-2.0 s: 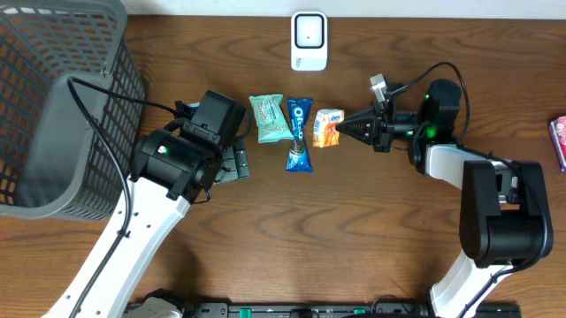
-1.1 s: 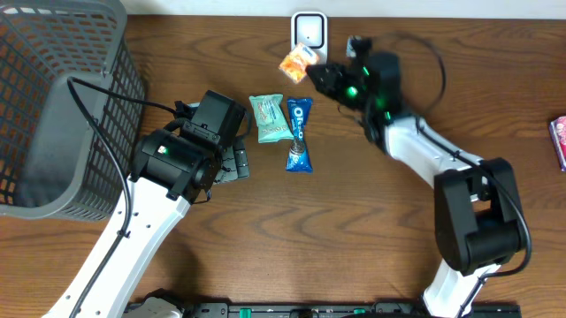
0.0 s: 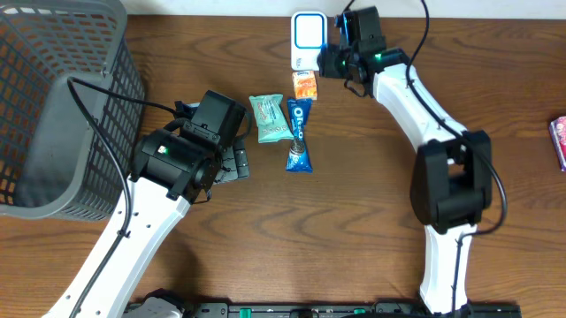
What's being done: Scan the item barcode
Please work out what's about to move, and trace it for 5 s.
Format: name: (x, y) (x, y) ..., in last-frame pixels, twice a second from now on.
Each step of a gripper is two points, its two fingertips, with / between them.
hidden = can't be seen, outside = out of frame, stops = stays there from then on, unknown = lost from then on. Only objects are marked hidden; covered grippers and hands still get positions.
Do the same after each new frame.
small orange packet: (305, 85) (302, 84) (300, 84) (309, 87) (320, 90) (330, 96) (337, 110) (337, 110) (337, 110) (335, 110) (325, 85)
right gripper: (319, 58)/(322, 71) (312, 71)/(314, 80) (305, 83)/(307, 89) (305, 70)/(311, 79) (307, 55)/(317, 67) (313, 49)/(326, 64) (334, 65)/(341, 83) (348, 80)/(355, 89) (335, 102)/(341, 107) (336, 109)/(339, 113) (327, 85)/(330, 88)

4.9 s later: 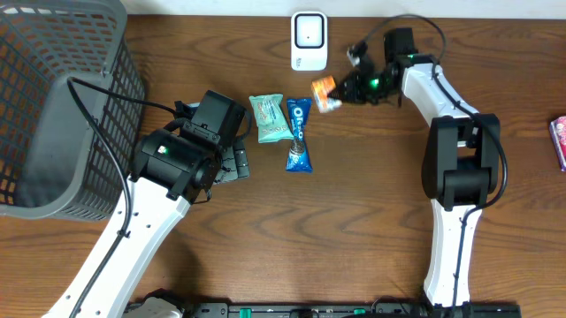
small orange packet: (326, 94) (320, 62) (317, 43) hidden hidden hidden hidden (533, 103) (540, 117) stops
right gripper: (328, 93)/(332, 96) (323, 62)/(325, 66) (316, 42)/(319, 46) (309, 38)/(314, 42) (302, 34)/(308, 37) (354, 35)/(361, 41) (448, 50)/(456, 58) (506, 90)/(516, 97) (476, 95)/(486, 103) (408, 89)/(415, 96) (328, 111)/(335, 117)

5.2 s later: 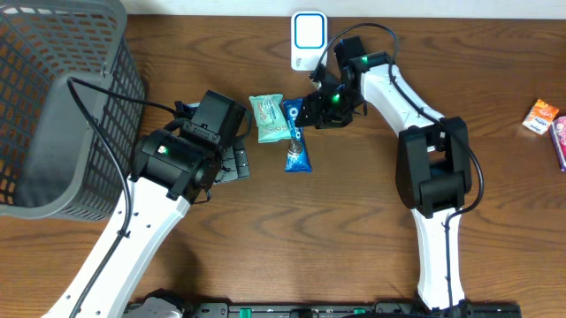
blue Oreo pack: (296, 134) (297, 134) (333, 129) (369, 125) (366, 125) (353, 126) (356, 128) (357, 128) (362, 127) (365, 128) (353, 130)
right gripper: (296, 119)/(303, 125) (293, 128)/(300, 132) (319, 123)/(330, 128) (345, 118)/(361, 124) (324, 129)/(341, 131) (291, 144)/(310, 141) (310, 131)/(327, 128) (316, 130)/(334, 127) (328, 127)/(346, 125) (343, 118)/(360, 120) (337, 108)/(345, 113)

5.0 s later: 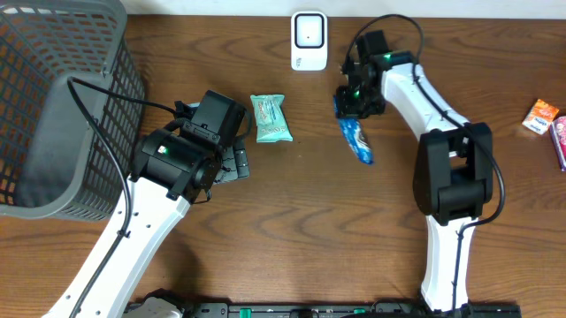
blue Oreo pack: (353, 130) (361, 135) (367, 139) (368, 139) (371, 140) (374, 143) (374, 140) (371, 129) stops
right gripper: (337, 108)/(345, 113) (354, 107)/(365, 119) (369, 110)/(381, 122) (374, 120)/(388, 124) (360, 132)/(382, 134) (363, 121)/(381, 124) (363, 114)/(380, 118) (360, 112)/(379, 116) (360, 123)/(381, 126) (361, 137)/(385, 139) (358, 136)/(383, 137)

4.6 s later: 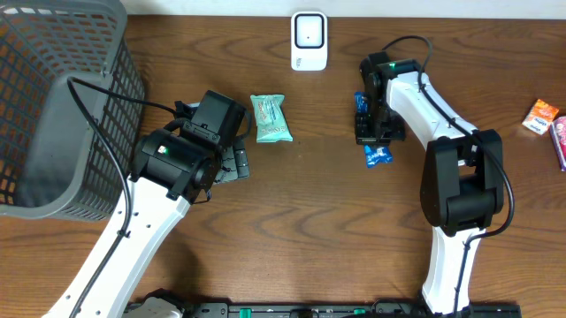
blue Oreo pack: (371, 129) (371, 130) (372, 132) (376, 133) (375, 132) (368, 132) (361, 131) (373, 137) (379, 140) (379, 140) (383, 134)
right gripper: (361, 140)/(386, 141) (357, 136)/(383, 135) (352, 136)/(377, 133) (343, 153)/(362, 145) (344, 154)/(362, 146) (348, 143)/(362, 141) (353, 131)/(362, 136) (382, 127)/(396, 139) (378, 132)/(400, 142) (365, 139)/(392, 141) (371, 136)/(390, 136)

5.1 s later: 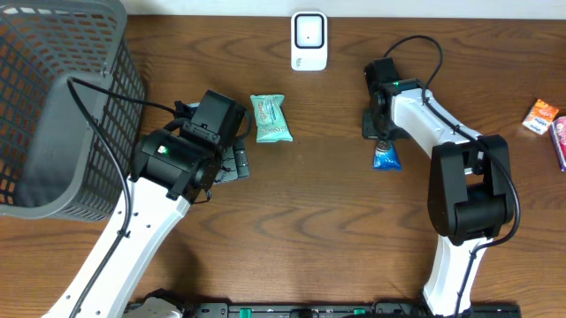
blue Oreo pack: (384, 133) (362, 85) (318, 26) (338, 30) (357, 33) (443, 73) (547, 122) (536, 140) (535, 150) stops
right gripper: (374, 134)/(389, 135) (354, 89)/(368, 92) (313, 37)/(326, 41) (332, 38)/(345, 41) (352, 39)/(363, 42) (437, 71)/(448, 77) (539, 111)/(549, 120) (528, 133)/(539, 142) (533, 130)/(547, 146) (466, 98)/(482, 110) (360, 89)/(376, 101)

